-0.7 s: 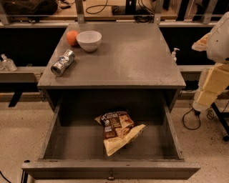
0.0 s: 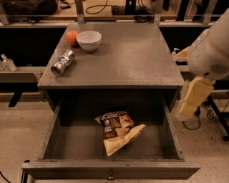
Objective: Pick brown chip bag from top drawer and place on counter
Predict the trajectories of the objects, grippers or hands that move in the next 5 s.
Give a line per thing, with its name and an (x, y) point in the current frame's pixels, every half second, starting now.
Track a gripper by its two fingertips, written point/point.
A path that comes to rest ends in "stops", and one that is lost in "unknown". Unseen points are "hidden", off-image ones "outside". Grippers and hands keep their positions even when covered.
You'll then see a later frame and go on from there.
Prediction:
brown chip bag: (118, 130) (118, 130) (118, 130) (118, 130) (118, 130) (118, 130) (118, 130) (117, 129) (114, 128) (109, 128) (123, 120)
robot gripper with tan fingers: (174, 58)/(180, 119) (154, 72)/(166, 132) (134, 87)/(152, 146) (119, 100)/(143, 157) (117, 104)/(143, 159) (116, 107)/(142, 158) (117, 119)/(133, 153) (117, 127)/(126, 144) (115, 127)/(121, 137) (111, 122)/(117, 131) (128, 107)/(134, 118)

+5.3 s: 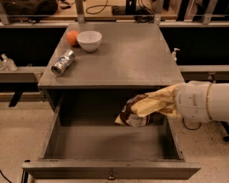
brown chip bag: (141, 110) (160, 94) (178, 74) (185, 64) (181, 57) (167, 47) (149, 45) (141, 43) (133, 41) stops
robot gripper with tan fingers: (147, 95)/(153, 107) (168, 77)/(174, 88) (187, 53)/(191, 64) (195, 40)/(199, 52) (192, 32)/(196, 45) (174, 23)/(177, 33) (155, 22)/(158, 30) (148, 23)/(151, 32) (141, 25)/(144, 34) (139, 19)/(143, 41) (137, 13)/(142, 47)

